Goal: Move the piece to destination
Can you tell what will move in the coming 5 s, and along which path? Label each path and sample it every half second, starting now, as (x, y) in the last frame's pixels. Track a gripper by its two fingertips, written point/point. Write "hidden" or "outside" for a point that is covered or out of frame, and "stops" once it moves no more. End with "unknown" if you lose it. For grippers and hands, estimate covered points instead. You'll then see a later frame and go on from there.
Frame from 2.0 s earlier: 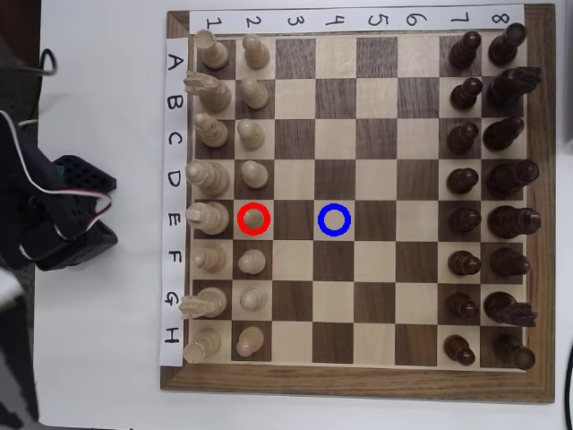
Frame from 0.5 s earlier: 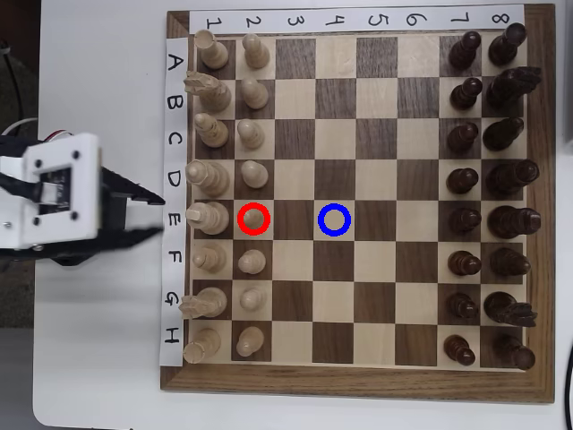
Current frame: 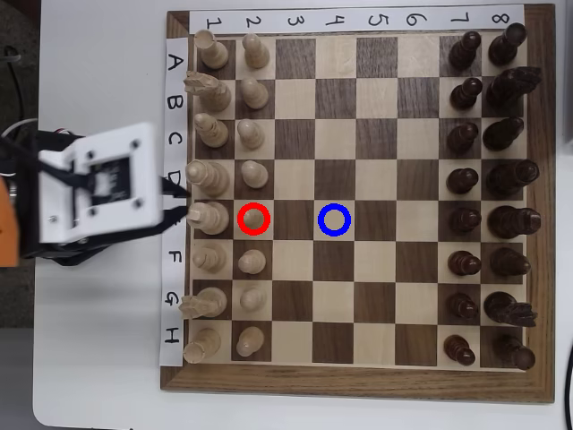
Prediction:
gripper: (204, 200)/(204, 211) (218, 207)/(219, 244) (227, 206)/(228, 233) (240, 197)/(238, 232) (247, 213)/(243, 243) (235, 208)/(232, 235) (242, 200)/(241, 234) (251, 200)/(250, 232) (250, 201)/(249, 232) (251, 201)/(250, 229) (253, 201)/(253, 225)

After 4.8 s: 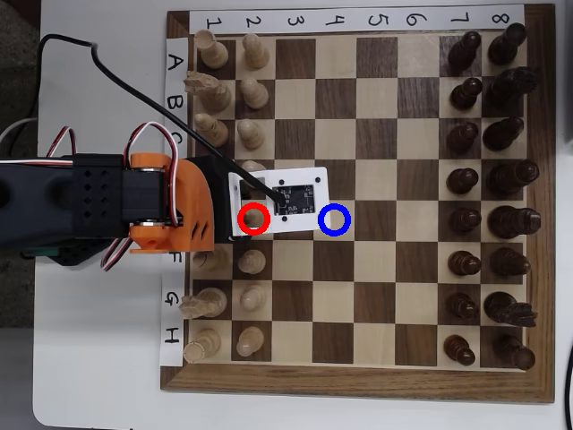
white pawn: (253, 218) (254, 216) (254, 217) (254, 217) (260, 218) (291, 217) (321, 216) (333, 217) stops
gripper: (252, 201)/(251, 227) (254, 201)/(253, 223) (254, 207)/(253, 224) (251, 209)/(250, 221) (261, 212)/(259, 225) (282, 207)/(280, 220) (318, 203)/(317, 216) (337, 204)/(336, 217) (337, 210)/(336, 222) (339, 211)/(338, 223) (343, 212)/(342, 246)

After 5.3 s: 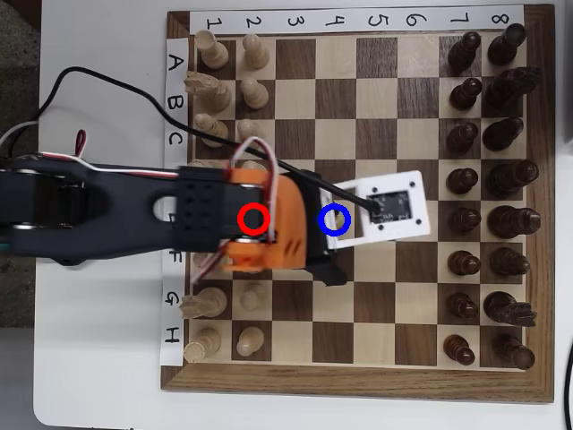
gripper: (341, 215)/(345, 276) (299, 195)/(307, 251) (248, 272)/(248, 273) outside outside outside outside (70, 405)/(70, 406) (72, 392)/(72, 392) (75, 378)/(75, 378) (83, 360)/(83, 360)

